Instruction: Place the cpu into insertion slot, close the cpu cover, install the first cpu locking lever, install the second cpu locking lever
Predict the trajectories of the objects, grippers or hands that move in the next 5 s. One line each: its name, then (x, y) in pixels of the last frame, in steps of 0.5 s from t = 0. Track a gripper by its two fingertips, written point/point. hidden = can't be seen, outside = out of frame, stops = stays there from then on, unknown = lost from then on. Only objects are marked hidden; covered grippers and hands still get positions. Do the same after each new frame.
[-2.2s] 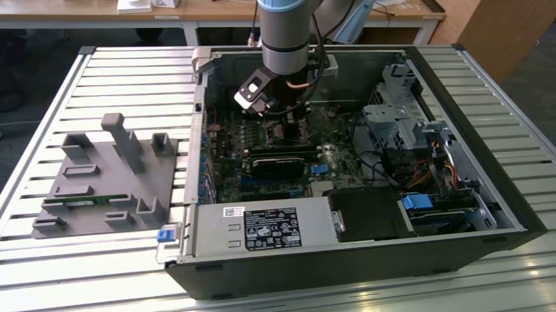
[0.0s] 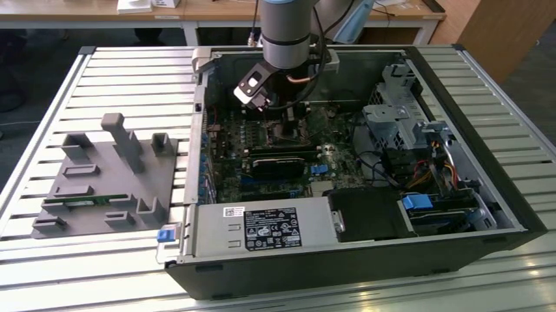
gripper: (287, 141)/(286, 131) (286, 136)/(286, 134) (286, 135)/(286, 135) (286, 135)/(286, 135) (286, 135)/(286, 135) (287, 135)/(287, 134) (288, 135)/(288, 134) (289, 134)/(289, 133) (289, 131)/(289, 131) stops

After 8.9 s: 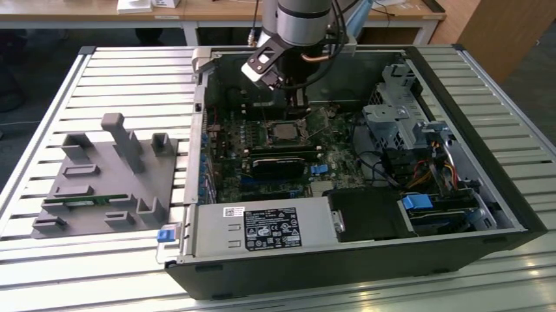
gripper: (291, 125)/(290, 125) (293, 125)/(293, 125) (294, 124)/(294, 124) (294, 123)/(294, 123) (297, 123)/(297, 122) (302, 122)/(302, 122) (305, 122)/(304, 122) (307, 121)/(307, 121) (311, 121)/(311, 121) stops

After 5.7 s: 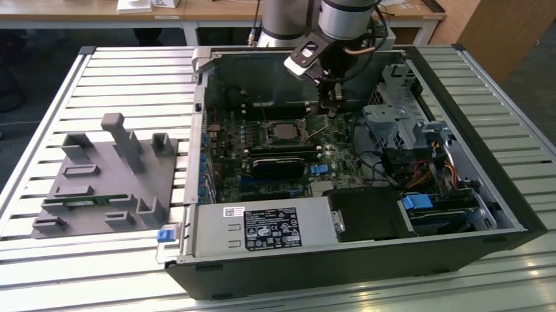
gripper: (321, 119)/(321, 119) (324, 119)/(324, 119) (325, 118)/(325, 118) (327, 118)/(327, 118) (330, 118)/(330, 118) stops

